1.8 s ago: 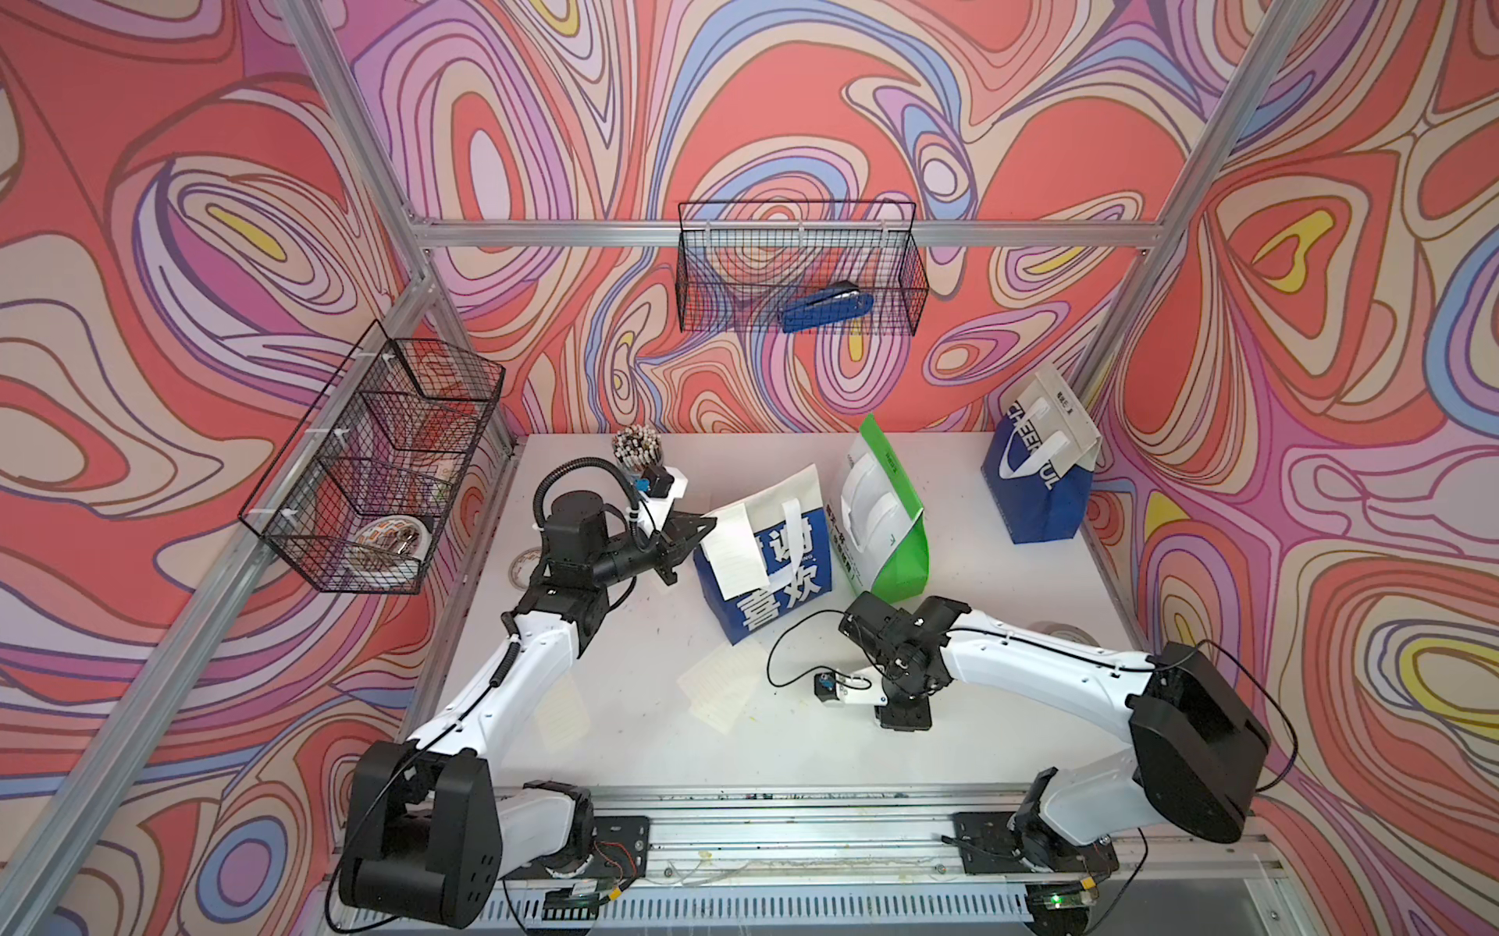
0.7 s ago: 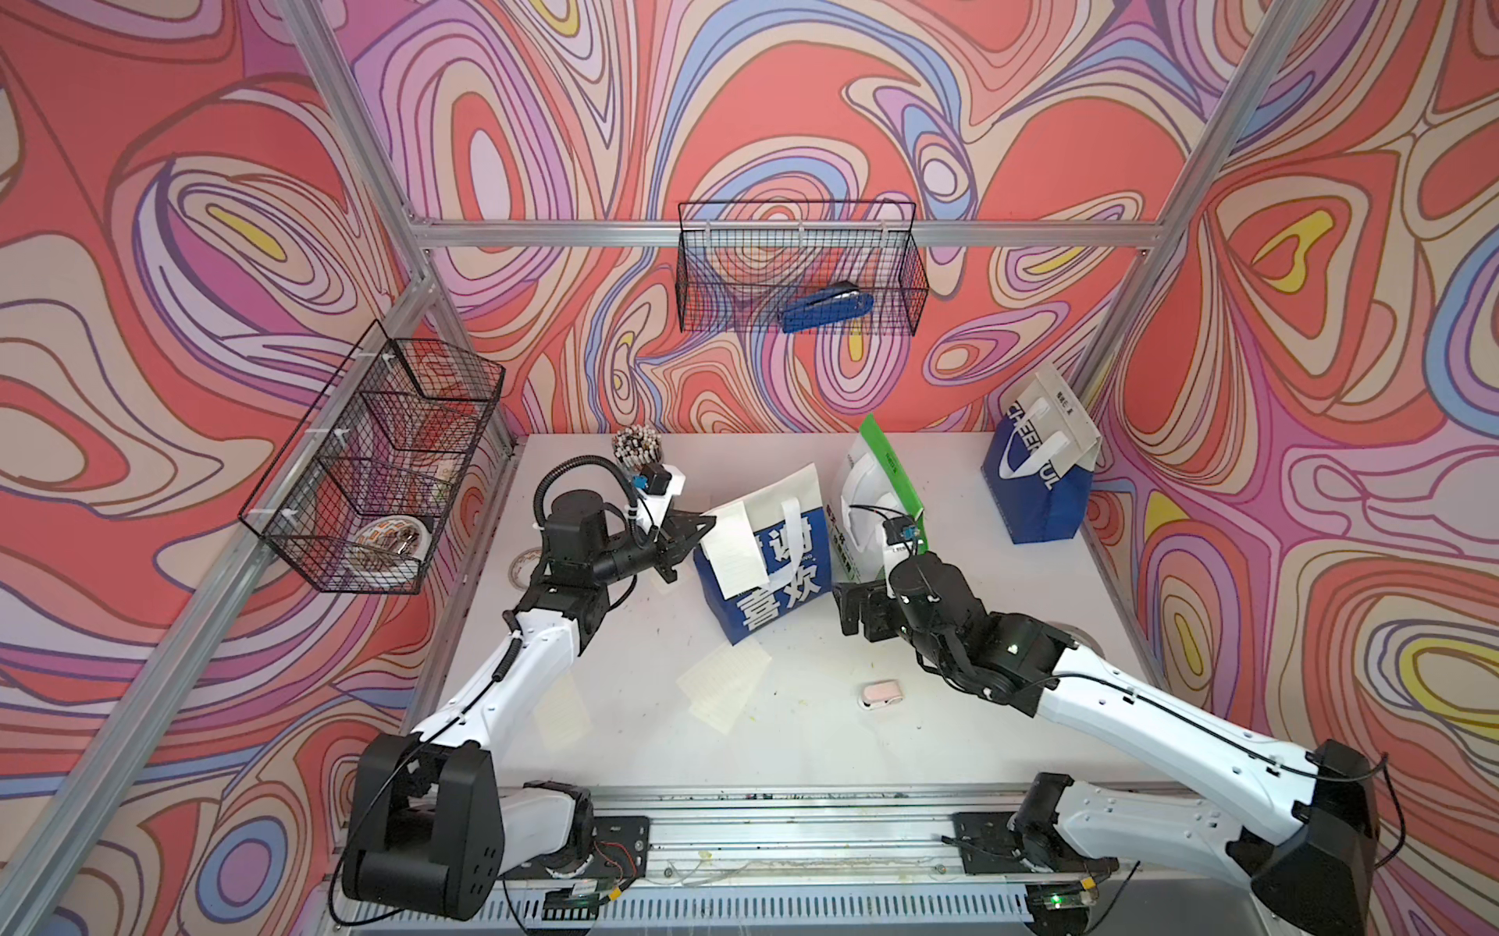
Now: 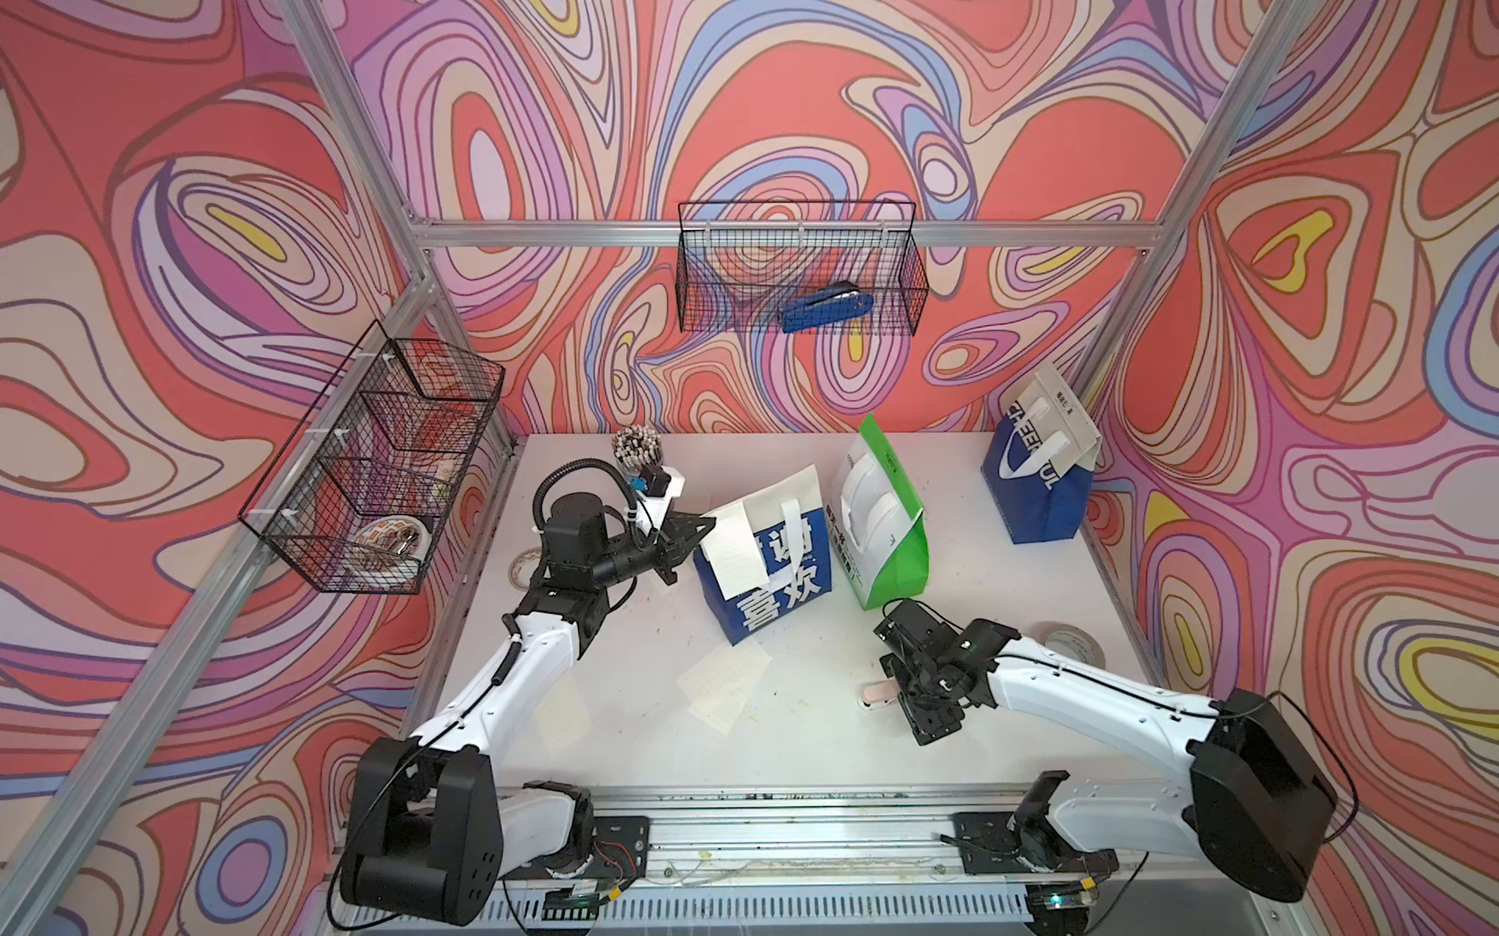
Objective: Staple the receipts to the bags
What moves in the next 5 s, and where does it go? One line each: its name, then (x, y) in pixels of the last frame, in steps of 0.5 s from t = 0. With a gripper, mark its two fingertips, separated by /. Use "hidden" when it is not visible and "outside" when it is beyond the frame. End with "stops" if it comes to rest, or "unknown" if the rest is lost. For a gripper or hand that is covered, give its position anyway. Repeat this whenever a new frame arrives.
small pink stapler: (881, 693) (881, 693) (881, 693) (807, 546) (749, 485) (738, 493) (733, 496) stops
robot's right gripper: (894, 677)/(917, 727) (880, 672)/(898, 708) (887, 685)/(895, 700) (838, 495)/(847, 504) (731, 468)/(741, 466) (723, 479)/(735, 476) (725, 488)/(737, 484) (725, 491)/(738, 487) (718, 496)/(732, 489) stops

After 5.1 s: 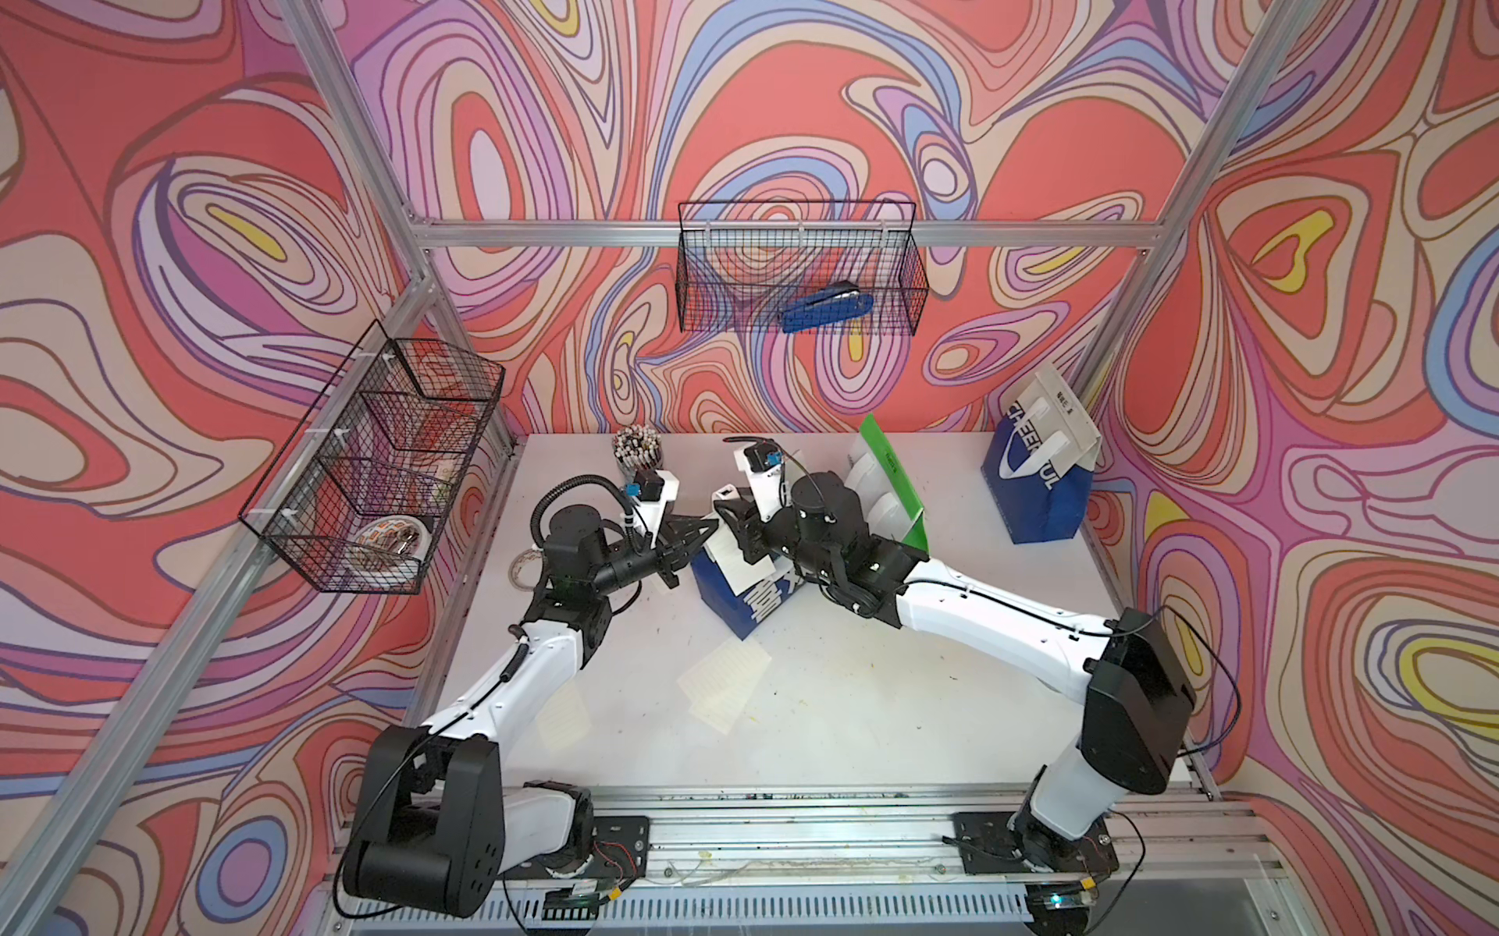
blue and white bag: (759, 555) (760, 556) (766, 563) (776, 578) (780, 587) (780, 585) (781, 584) (780, 581) (775, 578) stops
small pink stapler: (728, 503) (723, 509) (731, 516) (742, 532) (746, 542) (742, 541) (741, 539) (740, 535) (740, 529) hidden hidden
cream paper receipt: (740, 552) (740, 554) (743, 562) (749, 573) (749, 583) (749, 583) (749, 583) (749, 578) (747, 571) stops
robot's right gripper: (713, 505)/(727, 497) (701, 521)/(727, 500) (724, 506)/(753, 470) (745, 530)/(747, 468) (760, 582)/(748, 527) (750, 576)/(739, 530) (746, 568)/(739, 543) (742, 564)/(736, 537) (737, 494)/(762, 459) (708, 508)/(743, 494) (721, 505)/(737, 500)

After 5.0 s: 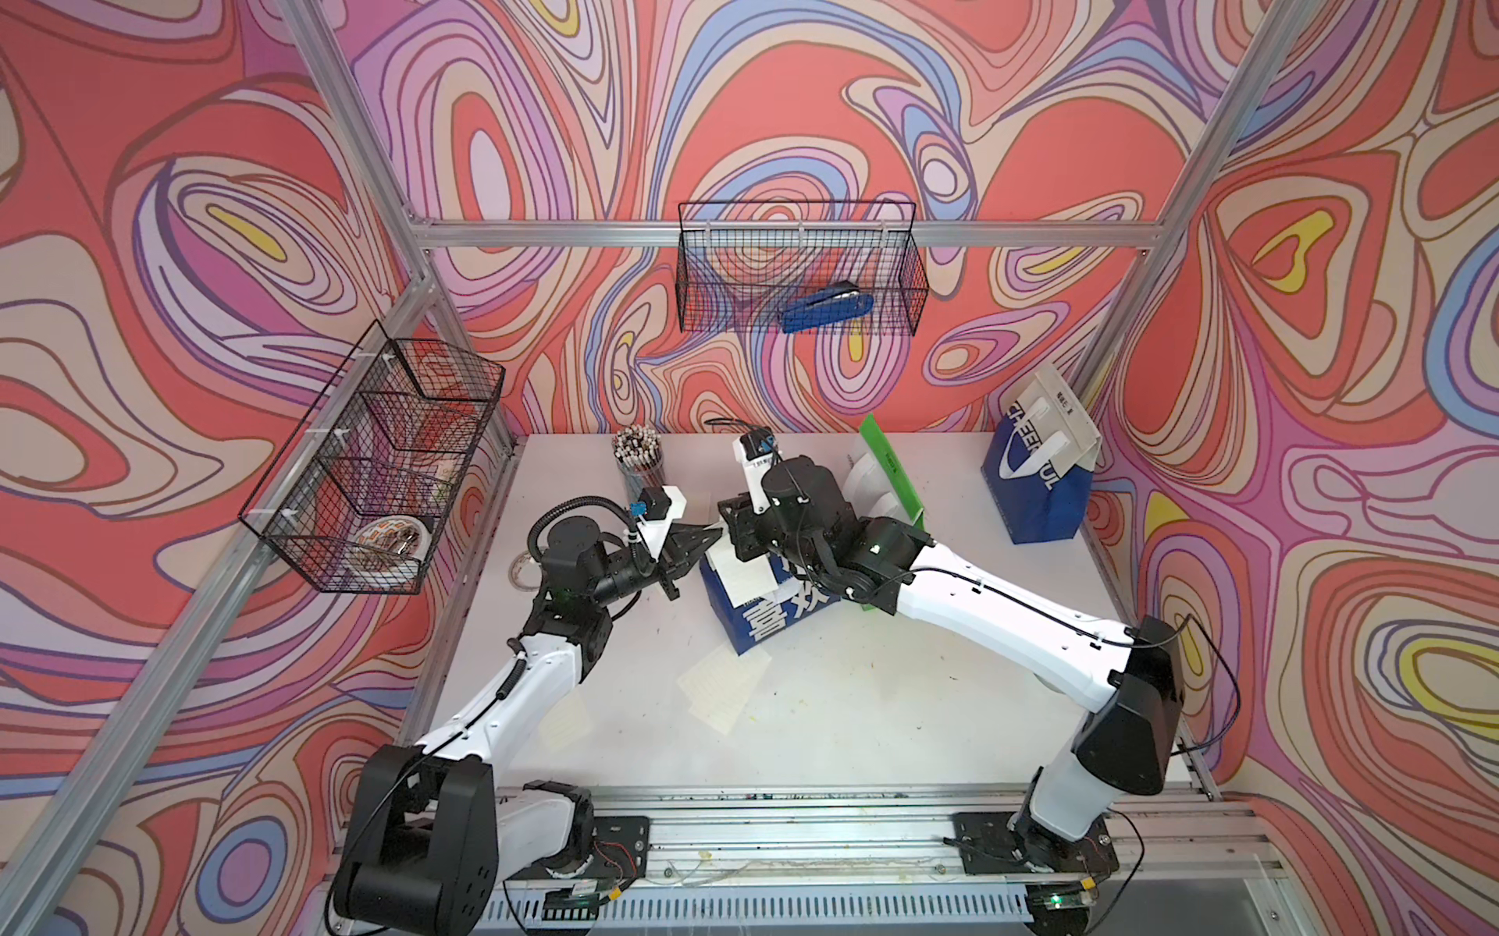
blue and white bag: (771, 569) (769, 565) (759, 562) (751, 563) (749, 558) (744, 554) (742, 550) (741, 547) (740, 544) (758, 541) (767, 542)
small pink stapler: hidden (857, 496) hidden (969, 680) (965, 678) (965, 677) hidden hidden hidden (965, 676) (965, 676)
cream paper receipt: (742, 566) (741, 562) (732, 560) (725, 561) (720, 555) (714, 548) (712, 543) (711, 540) (710, 537) (744, 547) (773, 555)
cream paper receipt: (724, 674) (724, 674) (724, 674) (724, 674) (724, 674) (724, 674) (724, 674) (724, 674) (724, 674) (737, 684) (750, 691)
cream paper receipt: (731, 690) (731, 690) (731, 690) (731, 690) (731, 690) (731, 690) (731, 690) (731, 690) (731, 690) (746, 700) (758, 705)
robot's left gripper: (721, 530)/(721, 531) (718, 529)/(719, 530) (707, 523)/(708, 525) (706, 526)/(707, 527) (701, 521)/(702, 522) (692, 513)/(693, 514) (685, 505)/(686, 505) (673, 485)/(681, 491) (660, 481)/(681, 496) stops
robot's right gripper: (721, 505)/(737, 500) (804, 458)/(822, 453) (959, 579)/(976, 588) (967, 673)/(982, 685) (962, 666)/(981, 681) (958, 591)/(993, 610) (765, 679)/(813, 646) (701, 685)/(742, 643) (706, 693)/(741, 654) (735, 675)/(754, 657) (759, 695)/(796, 660)

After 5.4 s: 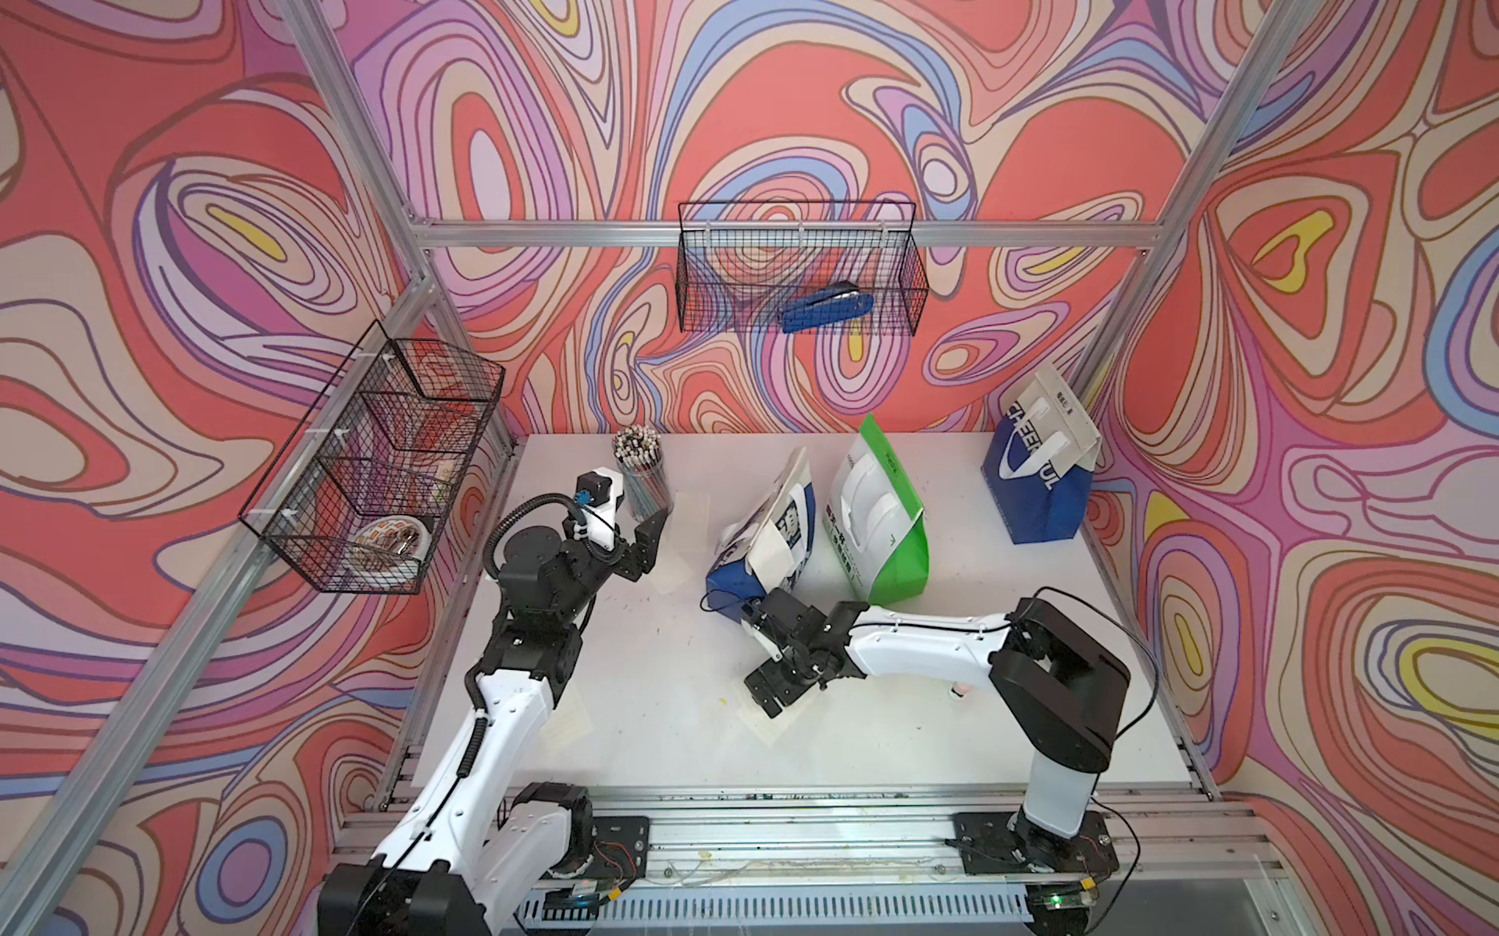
cream paper receipt: (757, 695) (761, 697) (761, 697) (764, 696) (767, 695) (771, 691) (771, 694) (772, 695) (776, 691) (782, 683) (788, 675)
robot's left gripper: (625, 493)/(666, 509) (626, 498)/(666, 513) (634, 551)/(664, 550) (708, 704)/(736, 694) (721, 721)/(749, 709) (735, 713)/(761, 702) (730, 709)/(757, 699) (722, 698)/(755, 689) (728, 688)/(763, 680) (739, 687)/(769, 680) (748, 684)/(772, 679)
robot's right gripper: (757, 698)/(799, 663) (769, 680)/(789, 666) (779, 688)/(800, 668) (800, 677)/(830, 667) (791, 680)/(817, 676) (781, 686)/(803, 684) (783, 679)/(806, 675) (786, 666)/(817, 658) (777, 659)/(806, 651) (773, 668)/(799, 662) (776, 679)/(793, 674)

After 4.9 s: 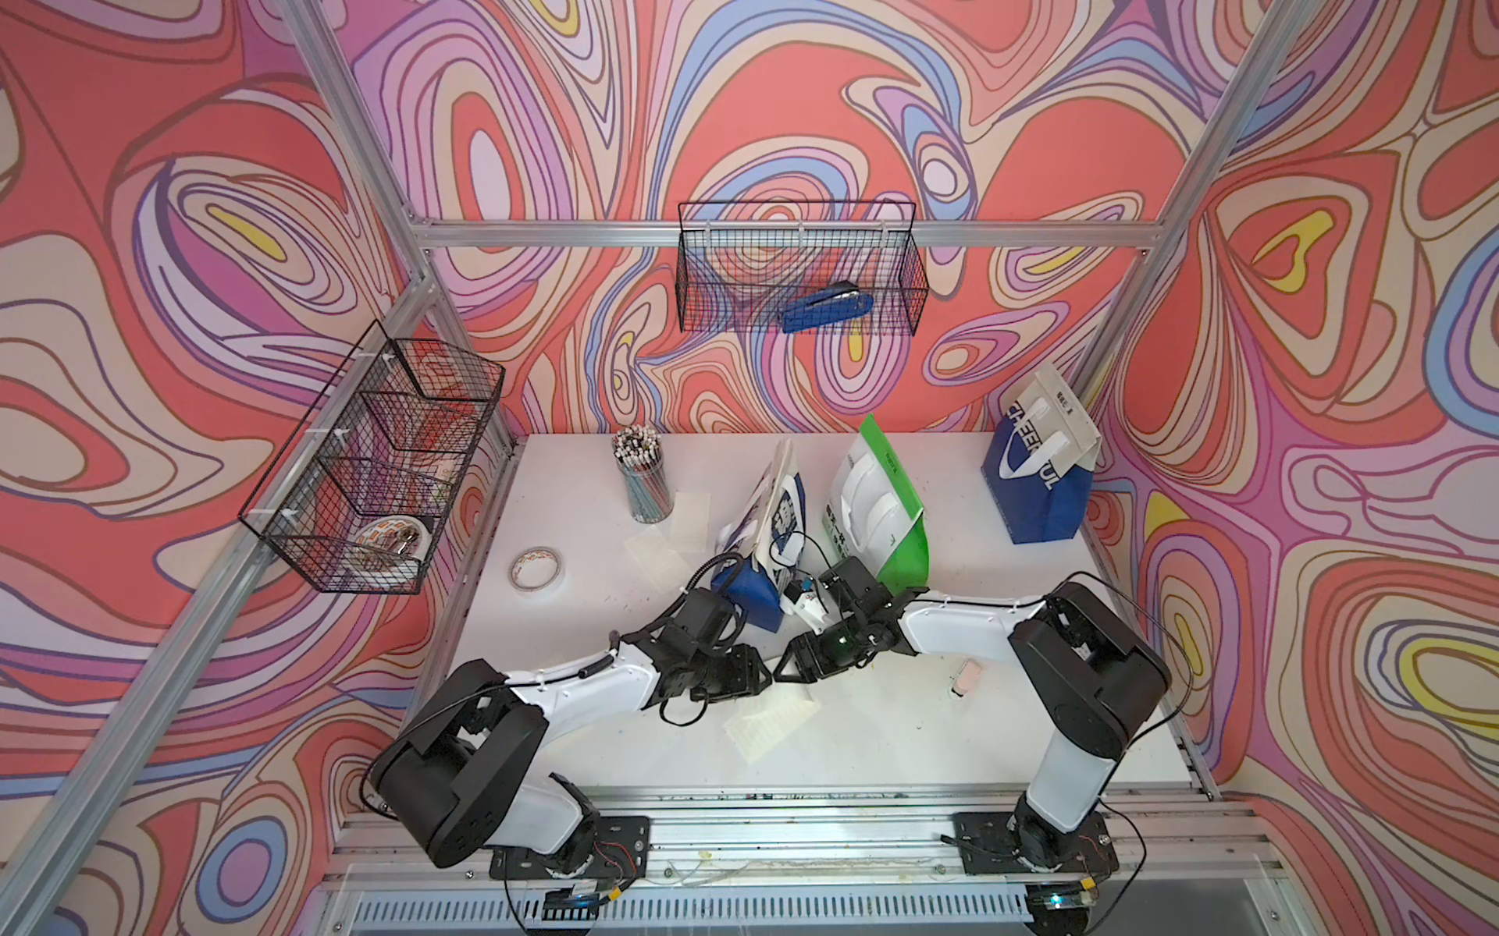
cream paper receipt: (787, 676) (792, 666) (806, 648) (801, 634) (793, 636) (792, 634) (803, 611) (828, 580) (850, 578) (829, 562) (860, 536)
robot's left gripper: (746, 685)/(771, 680) (732, 664)/(760, 662) (689, 572)/(740, 577) (741, 622)/(770, 658) (764, 622)/(781, 664) (777, 639)/(780, 649) (785, 636)/(785, 637) (803, 613)/(803, 614) (812, 600)/(812, 601) (756, 549)/(787, 594) (735, 540)/(774, 566)
robot's right gripper: (775, 678)/(793, 673) (787, 667)/(797, 663) (815, 641)/(824, 634) (822, 629)/(825, 618) (811, 638)/(812, 623) (806, 639)/(806, 624) (812, 647)/(826, 584) (826, 601)/(855, 550) (841, 592)/(841, 575) (828, 561)/(828, 560) (854, 536)/(854, 535)

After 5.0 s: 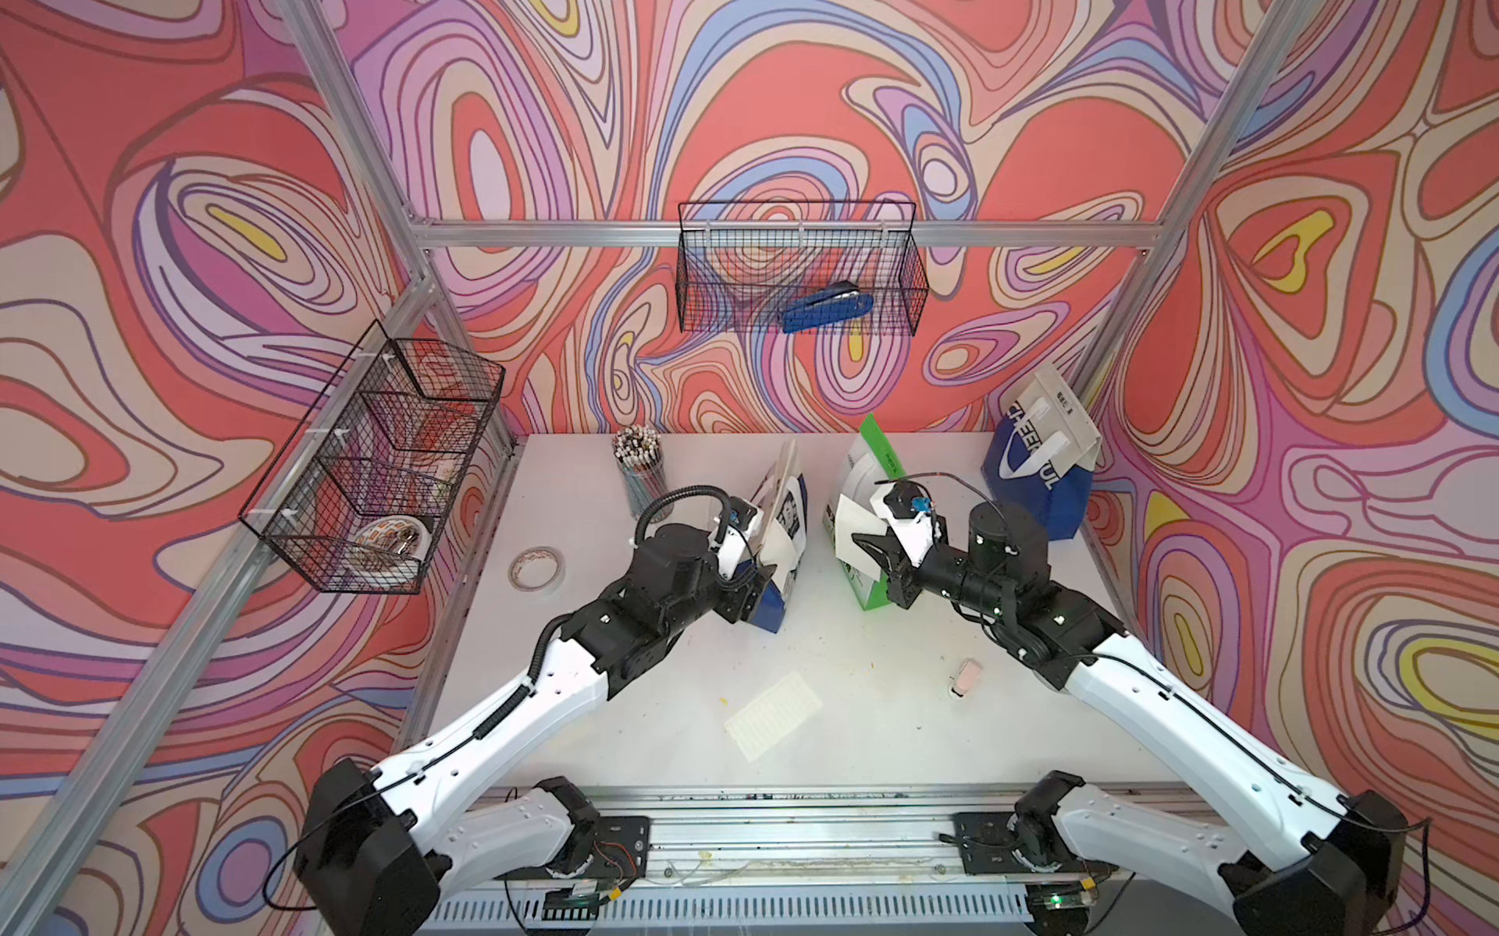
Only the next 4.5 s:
blue and white bag: (764, 545) (764, 545) (765, 543) (764, 593) (767, 615) stops
cream paper receipt: (778, 552) (778, 552) (768, 550) (747, 593) (744, 619) stops
cream paper receipt: (860, 536) (852, 544) (847, 553) (825, 579) (820, 596) (829, 584) stops
robot's left gripper: (735, 540)/(774, 566) (739, 531)/(773, 554) (750, 540)/(751, 540) (718, 563)/(719, 565) (706, 569)/(719, 596) (756, 506)/(779, 571) (778, 532)/(800, 584) (797, 545)/(806, 567) stops
robot's right gripper: (854, 536)/(854, 535) (845, 543)/(845, 542) (842, 552)/(843, 551) (823, 580)/(823, 579) (812, 600)/(812, 600) (833, 581)/(833, 580) (816, 575)/(816, 575) stops

